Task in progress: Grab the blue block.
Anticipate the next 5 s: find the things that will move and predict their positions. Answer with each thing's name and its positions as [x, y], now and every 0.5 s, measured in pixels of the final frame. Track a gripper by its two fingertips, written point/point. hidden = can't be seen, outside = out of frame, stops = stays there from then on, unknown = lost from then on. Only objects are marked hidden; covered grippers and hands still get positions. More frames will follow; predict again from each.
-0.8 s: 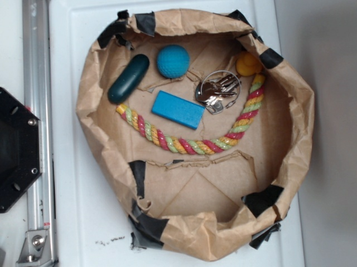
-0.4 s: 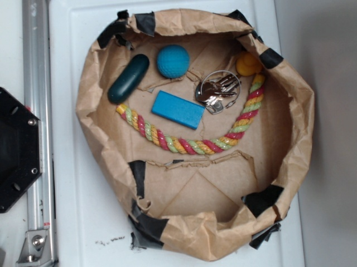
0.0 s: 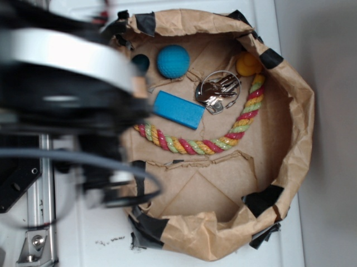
blue rectangular block: [178, 110] [178, 110] [177, 111] [172, 117] [165, 132] [147, 119] [148, 115] [149, 114] [150, 114] [151, 114] [154, 111]
multicolored twisted rope: [197, 131] [197, 131] [197, 132] [197, 136] [193, 144] [192, 138] [190, 134] stops
black robot gripper: [92, 75]/[89, 131] [143, 68]/[137, 116] [183, 68]/[173, 109] [198, 80]/[186, 119] [177, 103]/[166, 142] [172, 88]/[151, 124] [171, 71]/[148, 107] [169, 74]/[149, 109] [171, 80]/[152, 114] [179, 85]/[158, 119] [186, 78]/[163, 112]

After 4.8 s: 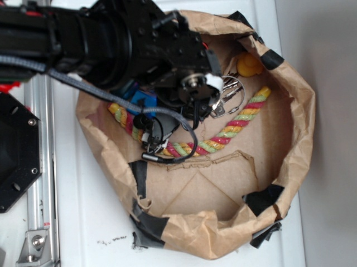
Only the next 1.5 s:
blue rectangular block: [152, 112] [157, 110] [162, 108] [167, 106]
black robot gripper: [183, 80]/[160, 112] [192, 75]/[169, 113] [200, 70]/[178, 113] [209, 65]/[188, 113]

